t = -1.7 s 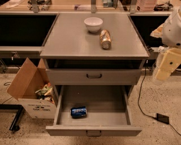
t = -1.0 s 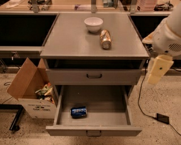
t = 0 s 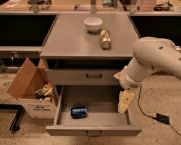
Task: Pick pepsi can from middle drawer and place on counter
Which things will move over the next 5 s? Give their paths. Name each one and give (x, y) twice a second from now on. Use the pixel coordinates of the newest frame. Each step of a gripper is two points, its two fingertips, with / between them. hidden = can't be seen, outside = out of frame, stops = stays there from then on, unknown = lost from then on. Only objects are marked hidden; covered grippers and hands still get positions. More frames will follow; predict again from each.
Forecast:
robot gripper: (121, 113)/(114, 76) (117, 114)/(111, 78) (111, 114)/(105, 81) (102, 116)/(97, 85) (96, 119)/(91, 89) (95, 119)/(90, 90) (93, 120)/(87, 93) (91, 121)/(85, 95) (89, 121)/(85, 97) (87, 122)/(83, 98) (84, 123)/(81, 99)

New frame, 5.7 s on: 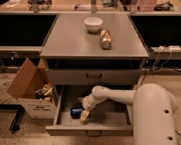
blue pepsi can: (79, 112) (79, 112) (79, 113) (82, 111) (85, 109) (88, 106) (87, 101) (86, 93) (86, 91) (85, 80) (82, 62)
robot gripper: (81, 123)/(78, 99) (79, 119)/(77, 105) (79, 119)/(77, 107) (83, 118)/(80, 106) (86, 116)/(84, 104) (89, 114)/(86, 101) (87, 108)/(85, 95) (87, 102)/(84, 87) (88, 99)/(83, 84) (86, 89)/(82, 74) (83, 71)/(80, 54)

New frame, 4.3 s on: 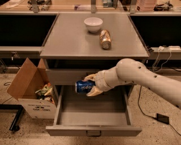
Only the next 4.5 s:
blue pepsi can: (86, 87) (83, 68) (81, 50) (80, 47) (76, 40) (73, 35) (74, 35) (75, 37) (70, 38) (65, 40)
robot gripper: (87, 95)/(83, 80) (84, 77)/(81, 61) (81, 59)/(78, 40) (80, 56)/(77, 37) (76, 49)/(74, 32) (72, 44)/(72, 28) (72, 43)/(74, 29) (72, 44)/(75, 31) (73, 48)/(78, 29) (73, 51)/(81, 27)

